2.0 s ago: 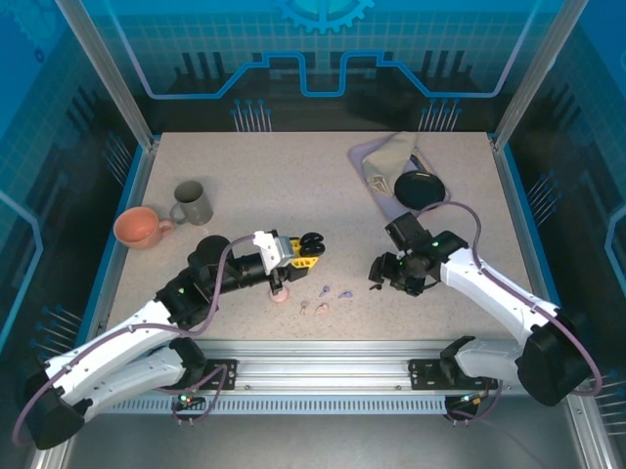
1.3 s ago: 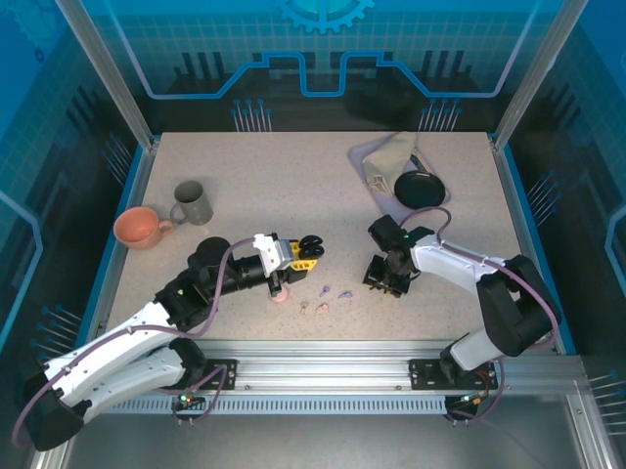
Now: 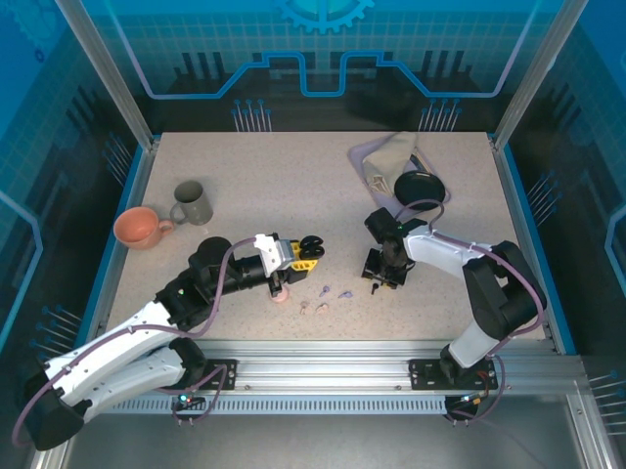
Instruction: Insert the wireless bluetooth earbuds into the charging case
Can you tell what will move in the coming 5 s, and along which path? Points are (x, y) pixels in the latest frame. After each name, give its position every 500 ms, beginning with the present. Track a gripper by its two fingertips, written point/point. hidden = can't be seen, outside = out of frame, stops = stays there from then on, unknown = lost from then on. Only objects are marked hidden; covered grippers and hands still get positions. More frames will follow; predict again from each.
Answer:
black charging case: (311, 247) (311, 247) (310, 247) (310, 247) (310, 247) (313, 250) (321, 251) (328, 245) (331, 241) stops
robot's left gripper: (313, 252)/(316, 259) (314, 252)/(316, 260) (312, 252)/(315, 259) (312, 252)/(315, 260) (312, 252)/(315, 260) (313, 253)/(316, 260) (321, 257)/(324, 263) (331, 249)/(334, 255) stops
robot's right gripper: (369, 278)/(382, 284) (370, 281)/(383, 285) (371, 285)/(383, 287) (372, 287)/(382, 289) (373, 287)/(380, 288) (372, 282)/(379, 284) (377, 254)/(383, 255) (369, 231)/(374, 230) (346, 238)/(351, 235) (339, 232)/(344, 229) (337, 234)/(342, 231)

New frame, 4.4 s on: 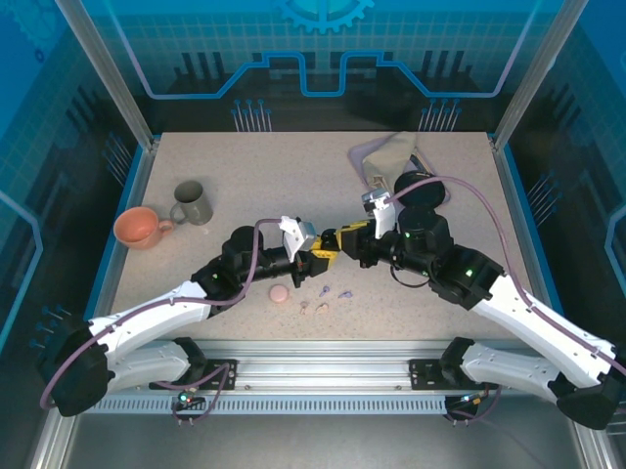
robot's right gripper: (339, 233)/(344, 230) (337, 233)/(342, 230) (336, 237)/(341, 234) (333, 240)/(341, 235) (336, 237)/(360, 223) (343, 234)/(358, 221) (335, 242)/(340, 233) (334, 242)/(337, 234) (339, 238)/(344, 225) (354, 259)/(355, 224) (340, 259)/(338, 231)

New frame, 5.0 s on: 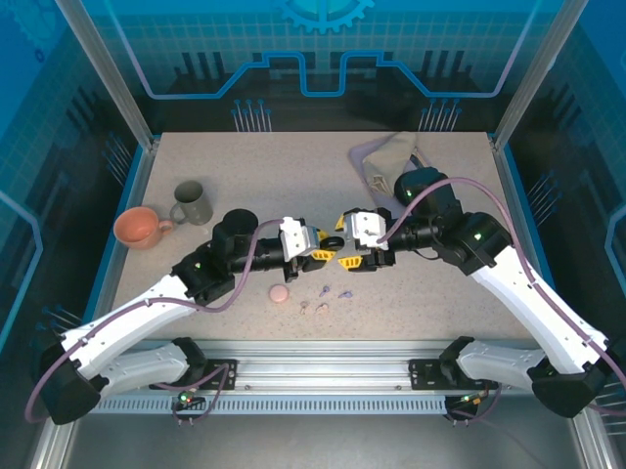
black charging case: (332, 243) (332, 243) (334, 240) (339, 231) (342, 241) (352, 245) (359, 243) (360, 243) (360, 243) hidden hidden
robot's left gripper: (333, 244)/(334, 251) (332, 244)/(334, 252) (331, 240)/(335, 256) (307, 230)/(323, 271) (273, 225)/(301, 257) (272, 228)/(301, 257) (264, 224)/(295, 246) (218, 227)/(250, 223) (204, 237)/(236, 227) stops
robot's right gripper: (340, 259)/(338, 231) (337, 256)/(335, 233) (337, 251)/(336, 238) (348, 229)/(349, 222) (341, 249)/(344, 248) (353, 244)/(357, 245) (361, 236)/(375, 236) (318, 246)/(344, 232) (291, 264)/(324, 257) (284, 264)/(314, 259) (287, 267)/(313, 256)

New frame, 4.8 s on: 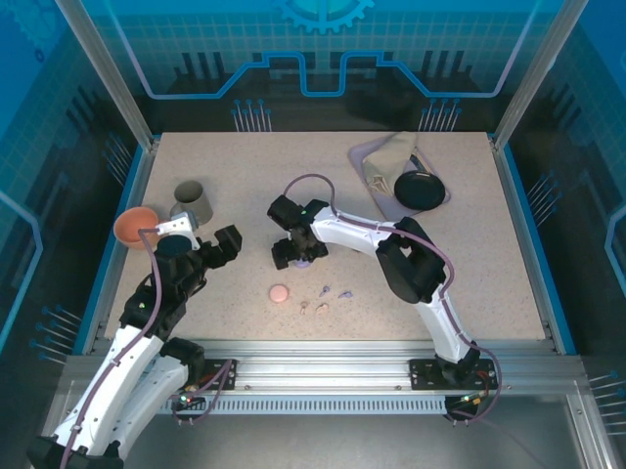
purple charging case: (302, 260) (302, 260) (302, 260) (301, 261) (303, 261) hidden hidden hidden hidden hidden (330, 232)
robot's left gripper: (200, 239)/(232, 228) (200, 239)/(232, 228) (200, 239)/(232, 229) (199, 241)/(231, 230) (199, 242)/(231, 232) (213, 247)/(244, 239) (267, 235)/(285, 232) (307, 240)/(319, 240) (321, 245)/(331, 245) (330, 244)/(334, 244) (330, 239)/(333, 240)
robot's right gripper: (284, 264)/(311, 256) (289, 265)/(314, 253) (289, 267)/(310, 258) (291, 266)/(309, 258) (294, 265)/(309, 258) (306, 266)/(319, 256) (329, 255)/(339, 240) (330, 254)/(338, 237) (327, 253)/(334, 236) (325, 251)/(332, 233) (327, 249)/(344, 216)

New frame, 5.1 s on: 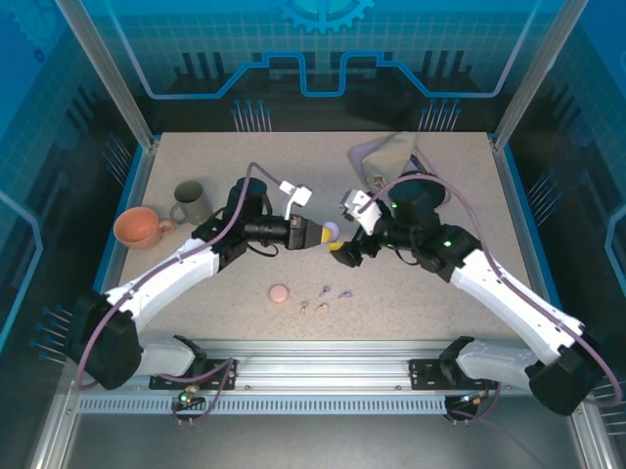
purple charging case: (330, 232) (325, 227) (332, 239) (333, 239) (333, 237) (332, 236) (333, 240) stops
robot's left gripper: (328, 234)/(330, 235) (323, 226)/(325, 231) (331, 236)/(333, 244) (332, 238)/(334, 246) (331, 235)/(333, 243) (331, 236)/(332, 244) (333, 242)/(335, 250) stops
robot's right gripper: (331, 244)/(350, 210) (347, 248)/(363, 210) (349, 260)/(358, 215) (341, 245)/(348, 212) (342, 238)/(349, 208) (344, 235)/(353, 204) (345, 229)/(355, 199) (344, 253)/(352, 209) (340, 251)/(347, 211) (340, 246)/(348, 206) (342, 245)/(350, 205)

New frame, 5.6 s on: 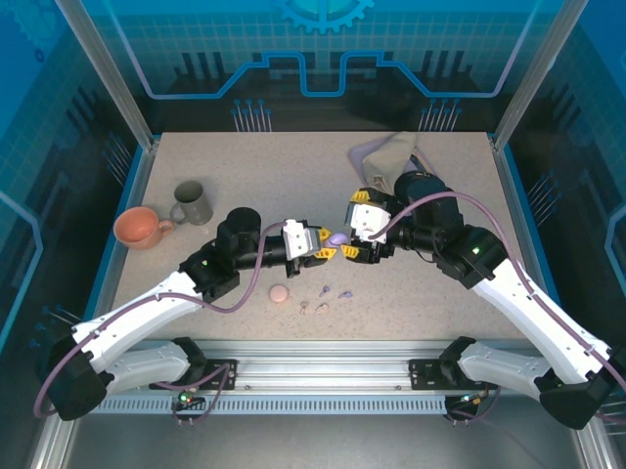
purple charging case: (336, 241) (338, 242) (339, 243) (336, 245) (331, 247) (319, 243) (290, 236) (280, 237) (277, 239) stops
robot's left gripper: (334, 241)/(336, 249) (334, 242)/(336, 250) (336, 245)/(337, 253) (334, 247)/(336, 255) (328, 249)/(330, 257) (319, 245)/(322, 253) (285, 236)/(289, 242) (277, 240)/(282, 246) (274, 242)/(278, 248) stops
robot's right gripper: (344, 243)/(353, 203) (346, 241)/(354, 200) (348, 241)/(357, 198) (358, 257)/(366, 209) (367, 236)/(394, 204) (359, 250)/(381, 248) (346, 281)/(364, 285) (340, 289)/(358, 293) (321, 283)/(336, 287) (315, 287)/(329, 290) (320, 291)/(334, 293)

